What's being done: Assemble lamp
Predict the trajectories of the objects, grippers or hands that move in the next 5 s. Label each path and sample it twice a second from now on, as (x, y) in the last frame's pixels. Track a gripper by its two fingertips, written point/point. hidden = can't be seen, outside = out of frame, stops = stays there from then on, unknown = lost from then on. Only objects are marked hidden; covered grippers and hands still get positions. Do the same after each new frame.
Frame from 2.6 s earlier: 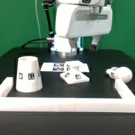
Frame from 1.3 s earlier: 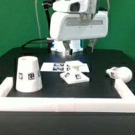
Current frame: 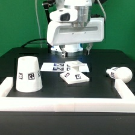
white square lamp base: (75, 73) (75, 73) (74, 73) (74, 73) (75, 73) (81, 78) (85, 81) (89, 84) (92, 88) (99, 89) (106, 91)
gripper: (67, 57)/(84, 55) (66, 65)/(83, 62) (65, 68)/(82, 65) (67, 68)/(81, 65) (68, 68)/(81, 65) (74, 72)/(88, 69) (79, 77)/(94, 75) (82, 81)/(99, 79) (82, 81)/(99, 79) (95, 83)/(113, 82) (101, 85)/(120, 84)

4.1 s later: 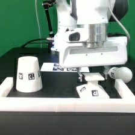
white square lamp base: (93, 88) (100, 90) (107, 91) (109, 91) stops
gripper: (85, 81)/(102, 80) (99, 84)/(117, 83) (101, 85)/(120, 84) (97, 77)/(120, 75) (98, 64)/(118, 62) (105, 64)/(123, 61) (116, 65)/(133, 63) (118, 68)/(134, 65) (118, 68)/(134, 65) (116, 68)/(132, 65) (114, 67)/(130, 64)

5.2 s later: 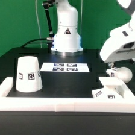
white lamp bulb: (120, 74) (120, 74) (120, 74) (120, 74) (120, 72) (117, 66) (112, 56) (110, 54) (106, 52) (104, 50) (104, 50)
gripper: (114, 67)/(130, 64) (114, 68)/(130, 65) (115, 74)/(130, 70) (115, 78)/(131, 74) (114, 79)/(130, 76) (115, 78)/(128, 75) (108, 62)/(122, 59) (104, 61)/(120, 57) (98, 54)/(115, 50) (97, 55)/(114, 53) (97, 50)/(116, 48)

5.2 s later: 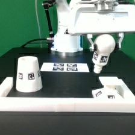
white lamp bulb: (103, 51) (109, 54) (112, 53) (114, 52) (115, 53) (115, 54) (115, 57) (114, 60) (113, 63) stops
gripper: (96, 51)/(115, 50) (102, 51)/(121, 50) (103, 51)/(122, 49) (103, 50)/(123, 49) (105, 52)/(127, 49) (106, 53)/(127, 50) (105, 56)/(126, 54) (105, 59)/(125, 57) (104, 62)/(125, 60) (103, 62)/(126, 60) (102, 62)/(127, 60)

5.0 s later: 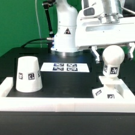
gripper: (102, 62)/(127, 60) (103, 54)/(128, 51) (102, 57)/(127, 54) (102, 59)/(125, 55) (101, 62)/(125, 58) (104, 62)/(123, 58) (102, 61)/(123, 59) (104, 60)/(124, 61) (106, 59)/(123, 62) (108, 58)/(123, 63) (104, 58)/(126, 61)

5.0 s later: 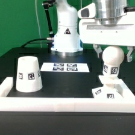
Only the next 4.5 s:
white square lamp base: (108, 90) (108, 90) (108, 90) (108, 90) (108, 90) (108, 90) (107, 90) (104, 90) (105, 90) (107, 90)
white lamp bulb: (112, 63) (112, 63) (112, 63) (112, 63) (112, 63) (112, 63) (111, 64) (107, 64) (107, 64) (109, 64)
gripper: (104, 58)/(126, 61) (102, 60)/(127, 60) (102, 62)/(125, 58) (103, 64)/(121, 58) (113, 64)/(118, 57) (115, 65)/(114, 58) (112, 65)/(111, 59) (103, 65)/(108, 60) (100, 65)/(113, 60) (98, 64)/(116, 61)

